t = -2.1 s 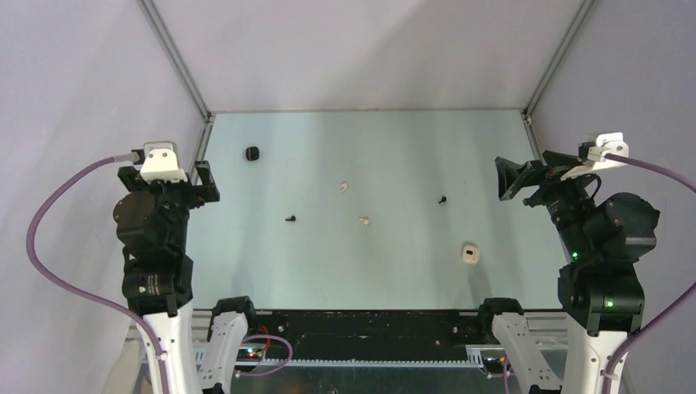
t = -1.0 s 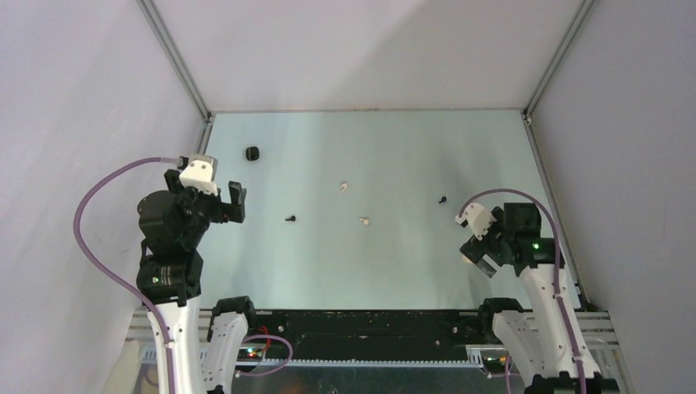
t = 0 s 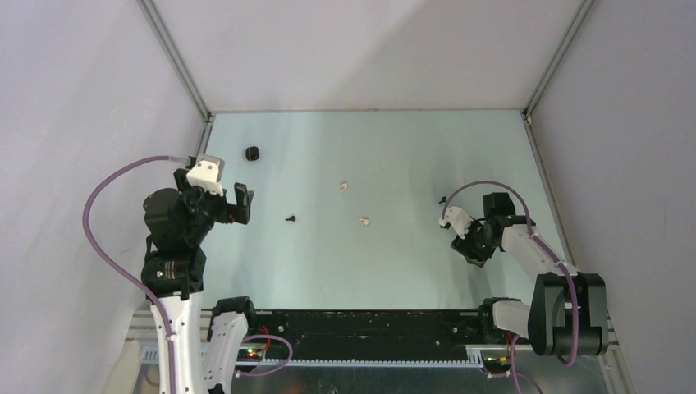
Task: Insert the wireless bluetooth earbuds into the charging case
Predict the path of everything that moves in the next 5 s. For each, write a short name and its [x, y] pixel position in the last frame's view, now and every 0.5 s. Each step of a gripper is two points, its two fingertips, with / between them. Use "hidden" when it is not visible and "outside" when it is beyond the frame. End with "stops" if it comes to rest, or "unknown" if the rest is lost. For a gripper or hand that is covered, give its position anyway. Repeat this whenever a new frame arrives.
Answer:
robot's left gripper: [216, 181]/[252, 190] [244, 172]/[276, 182] [331, 164]/[352, 180] [382, 187]/[394, 202] [395, 203]/[403, 215] [399, 208]/[401, 212] [397, 208]/[398, 212] [380, 202]/[381, 207] [383, 199]/[383, 203] stops
robot's right gripper: [468, 260]/[475, 245] [446, 244]/[450, 228] [405, 216]/[410, 200] [400, 213]/[407, 196] [401, 213]/[408, 196] [400, 215]/[406, 198] [407, 208]/[424, 175] [401, 195]/[414, 167] [394, 206]/[396, 185] [390, 197]/[395, 181] [389, 197]/[389, 190]

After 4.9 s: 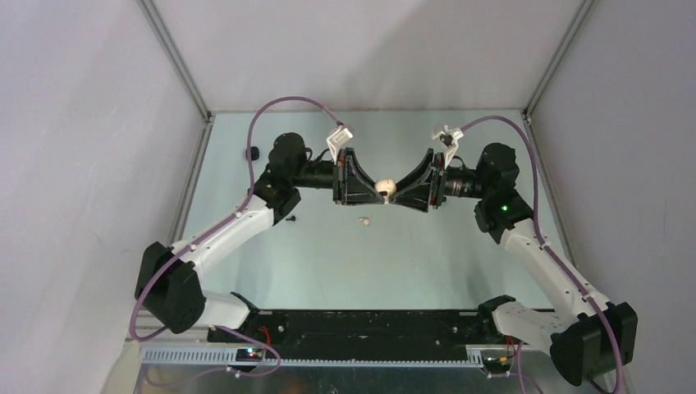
white charging case: [385, 190] [385, 193] [382, 202] [380, 215] [379, 217] stops
robot's left gripper: [384, 195]/[384, 199] [384, 194]/[383, 204] [377, 192]/[379, 213] [378, 218]/[377, 244] [378, 225]/[377, 240] [379, 226]/[379, 238] stops
robot's right gripper: [389, 198]/[390, 189] [389, 195]/[389, 192] [390, 200]/[390, 196] [384, 219]/[384, 215] [386, 219]/[386, 215] [384, 221]/[384, 217] [382, 223]/[383, 219] [384, 226]/[385, 213] [391, 221]/[395, 201] [388, 225]/[392, 201] [386, 218]/[392, 194]

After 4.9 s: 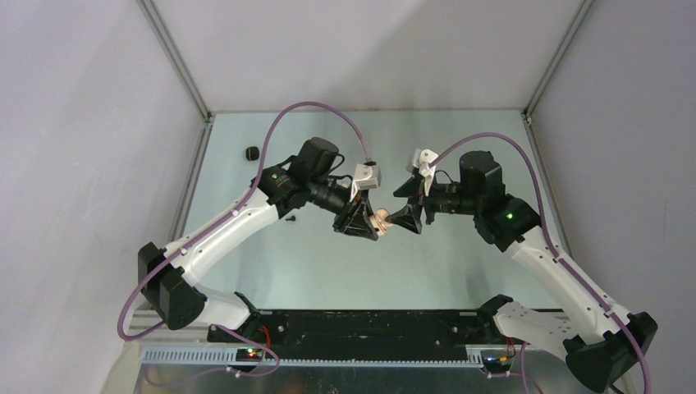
white charging case: [380, 221] [380, 222] [378, 220] [369, 210] [349, 191] [327, 190] [312, 196] stops
robot's left gripper: [379, 231]/[378, 238] [378, 232]/[378, 238] [378, 232]/[377, 239] [377, 233]/[375, 239] [350, 200]/[350, 207] [318, 204]/[320, 211] stops
robot's right gripper: [386, 218]/[392, 195] [385, 219]/[392, 194] [385, 216]/[391, 191] [384, 218]/[390, 192] [384, 208]/[388, 179] [366, 196]/[380, 187] [362, 216]/[374, 212] [364, 222]/[374, 220] [361, 221]/[370, 221] [363, 222]/[367, 222] [367, 215]/[369, 214]

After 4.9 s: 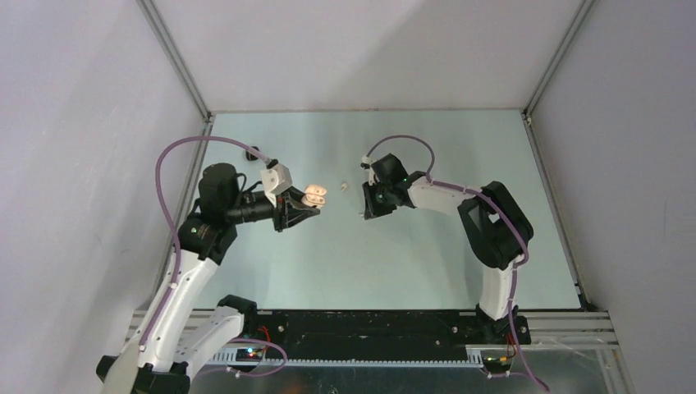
robot's right gripper: [366, 217]/[369, 216] [369, 195]/[374, 192] [365, 215]/[374, 211] [367, 221]/[376, 217] [366, 218]/[373, 215] stops

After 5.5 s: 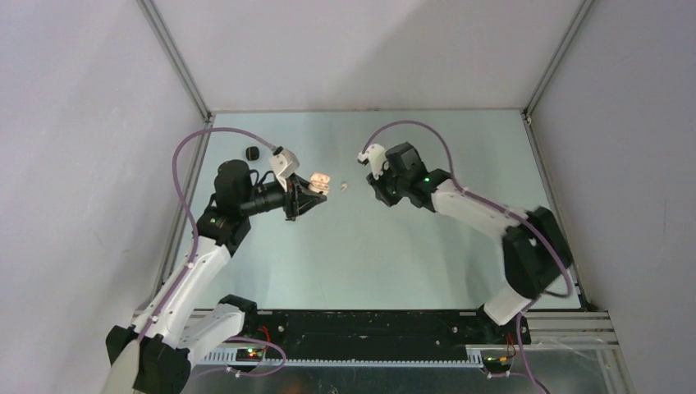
white charging case: [319, 184] [329, 186] [329, 186] [329, 186] [328, 188] [327, 188] [327, 188] [327, 188] [329, 188] [330, 172] [334, 177]
robot's left gripper: [323, 191]/[326, 196] [332, 195]/[336, 199] [332, 195]/[335, 199] [332, 195]/[335, 200] [331, 196]/[334, 201] [331, 196]/[334, 201] [331, 196]/[334, 201] [331, 196]/[334, 201] [332, 196]/[335, 201] [334, 182]/[338, 186] [343, 186]/[346, 190]
robot's right gripper: [378, 196]/[380, 193] [377, 167]/[379, 165] [415, 163]/[418, 160] [442, 226]/[449, 218] [439, 241]/[448, 233] [440, 237]/[448, 231] [437, 233]/[444, 228] [438, 231]/[441, 230] [432, 218]/[435, 215] [383, 157]/[386, 153] [355, 163]/[358, 159]

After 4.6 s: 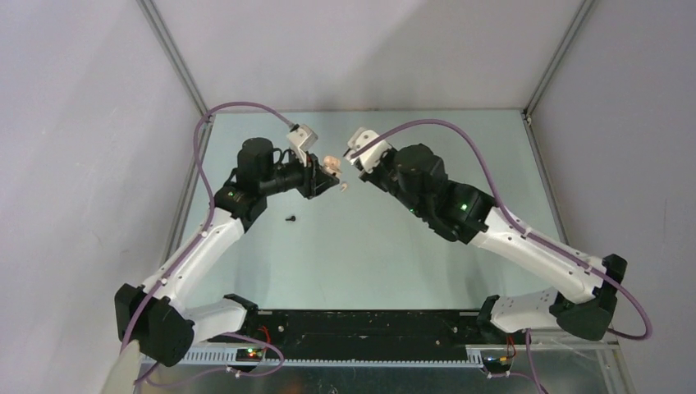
white charging case: [331, 165] [336, 182] hidden hidden hidden hidden hidden [338, 200] [332, 210] [325, 203] [319, 197]
white earbud: hidden hidden hidden hidden hidden hidden hidden [341, 205] [334, 215] [326, 208] [321, 202]
robot's left gripper: [335, 176]/[339, 180] [345, 191]/[348, 195] [347, 194]/[349, 199] [347, 196]/[349, 201] [347, 197]/[349, 202] [347, 201]/[349, 206] [346, 200]/[347, 205] [345, 210]/[344, 217] [341, 217]/[339, 225] [336, 212]/[335, 220] [325, 200]/[325, 207]
robot's right gripper: [368, 155]/[371, 151] [354, 166]/[357, 163] [346, 180]/[349, 176] [343, 182]/[346, 178] [340, 185]/[343, 181] [338, 191]/[344, 179] [334, 194]/[342, 178] [353, 176]/[363, 159] [345, 200]/[351, 182] [344, 195]/[351, 175] [351, 161]/[361, 149]

